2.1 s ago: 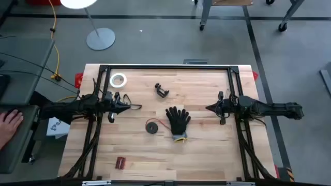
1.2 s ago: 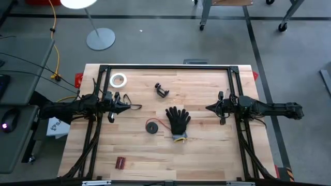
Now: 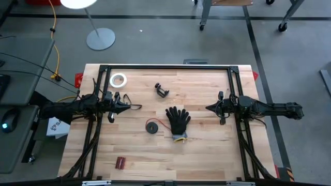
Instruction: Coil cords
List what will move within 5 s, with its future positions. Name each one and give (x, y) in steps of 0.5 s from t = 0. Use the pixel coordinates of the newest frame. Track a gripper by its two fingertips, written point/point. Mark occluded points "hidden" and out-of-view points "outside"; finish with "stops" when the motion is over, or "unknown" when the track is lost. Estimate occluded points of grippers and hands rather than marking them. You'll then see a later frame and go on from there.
robot's right gripper: (205, 108)/(205, 108) (205, 108)/(205, 108) (205, 108)/(205, 108) (205, 108)/(205, 108) (205, 108)/(205, 108) (221, 89)/(221, 89) (186, 98)/(186, 98) (159, 118)/(160, 117) (154, 124)/(157, 122) (152, 126)/(156, 124) (152, 126)/(154, 124)

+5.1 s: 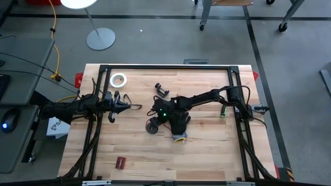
black spool of red wire: (152, 128) (152, 128) (148, 102) (147, 79) (150, 72) (148, 71) (147, 71) (139, 77) (128, 103) (117, 127) (130, 113)
robot's left gripper: (130, 107)/(130, 107) (130, 104)/(130, 104) (121, 89)/(121, 89) (133, 79)/(133, 80) (141, 77)/(140, 83) (142, 75)/(141, 81) (144, 75)/(144, 76) (134, 77)/(134, 77) (121, 103)/(121, 103) (110, 127)/(110, 127) (124, 106)/(124, 106)
robot's right gripper: (152, 126)/(155, 125) (152, 128)/(152, 128) (144, 105)/(144, 105) (153, 80)/(153, 80) (152, 72)/(152, 72) (151, 73)/(151, 73) (151, 73)/(151, 73) (151, 77)/(152, 72) (150, 96)/(149, 88) (156, 106)/(154, 99) (159, 103)/(157, 95)

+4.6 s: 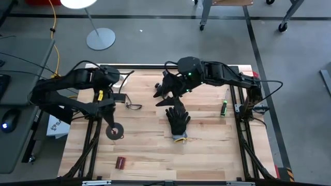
black spool of red wire: (115, 131) (133, 108) (138, 91) (136, 93) (141, 64) (137, 80) (133, 98) (132, 58) (130, 71) (140, 71) (145, 71)
robot's left gripper: (113, 127)/(113, 127) (128, 104)/(128, 104) (131, 86)/(131, 86) (131, 87)/(131, 87) (134, 63)/(134, 63) (131, 78)/(131, 78) (126, 93)/(126, 93) (126, 59)/(126, 59) (122, 69)/(122, 69) (135, 69)/(135, 69) (136, 66)/(136, 66)
robot's right gripper: (157, 106)/(155, 98) (158, 102)/(155, 95) (154, 95)/(151, 87) (148, 77)/(149, 69) (145, 84)/(146, 77) (151, 76)/(150, 69) (150, 65)/(151, 59) (146, 74)/(147, 68) (143, 69)/(144, 63) (142, 74)/(142, 74) (144, 86)/(144, 86)

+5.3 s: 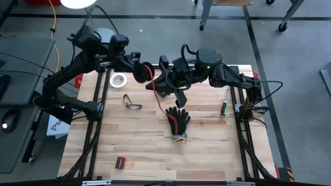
black spool of red wire: (144, 72) (132, 97) (132, 69) (133, 70) (140, 72) (147, 72) (152, 70) (153, 69) (152, 69) (146, 66) (136, 58)
robot's left gripper: (137, 72)/(137, 72) (126, 93)/(126, 93) (126, 68)/(126, 68) (130, 69)/(130, 69) (134, 75)/(134, 75) (142, 76)/(142, 76) (147, 73)/(147, 73) (147, 72)/(147, 72) (147, 72)/(147, 72) (140, 70)/(140, 70) (130, 60)/(130, 60)
robot's right gripper: (147, 87)/(147, 87) (150, 76)/(150, 76) (148, 75)/(148, 75) (153, 80)/(153, 73) (155, 76)/(156, 67) (155, 79)/(157, 69) (155, 78)/(156, 71) (155, 77)/(156, 73) (155, 76)/(156, 73) (161, 68)/(163, 65) (154, 80)/(154, 72)

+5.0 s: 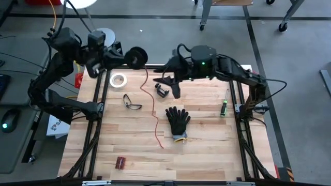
black spool of red wire: (136, 58) (132, 45) (138, 42) (136, 36) (136, 33) (135, 33) (134, 33) (134, 33) (135, 41) (143, 51) (141, 66)
robot's left gripper: (130, 60)/(130, 60) (124, 46)/(124, 46) (133, 45)/(133, 45) (130, 37)/(130, 37) (129, 35)/(129, 35) (128, 35)/(128, 35) (127, 35)/(127, 35) (127, 35)/(127, 35) (128, 43)/(128, 43) (138, 53)/(138, 53) (136, 67)/(136, 67)
robot's right gripper: (154, 80)/(154, 72) (150, 69)/(150, 62) (148, 68)/(149, 60) (148, 68)/(149, 61) (141, 68)/(143, 61) (140, 66)/(141, 61) (140, 66)/(141, 62) (141, 65)/(142, 62) (134, 68)/(134, 68) (131, 65)/(131, 65) (133, 59)/(133, 59)

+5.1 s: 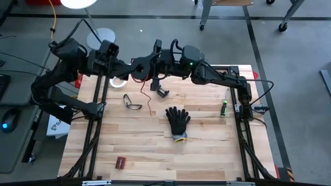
black spool of red wire: (141, 69) (137, 77) (127, 72) (123, 57) (124, 47) (130, 45) (138, 44) (142, 44) (141, 46) (138, 47) (140, 49)
robot's left gripper: (136, 68)/(136, 68) (131, 76)/(131, 76) (122, 73)/(122, 73) (119, 59)/(119, 59) (120, 51)/(120, 51) (125, 47)/(125, 47) (133, 48)/(133, 48) (137, 48)/(137, 48) (140, 53)/(140, 53) (134, 52)/(134, 52) (136, 53)/(136, 53)
robot's right gripper: (132, 60)/(132, 60) (135, 61)/(135, 61) (136, 58)/(136, 58) (137, 57)/(137, 57) (136, 60)/(137, 55) (148, 59)/(150, 52) (167, 63)/(169, 56) (172, 71)/(173, 63) (177, 76)/(179, 69) (184, 82)/(186, 75) (182, 83)/(185, 78)

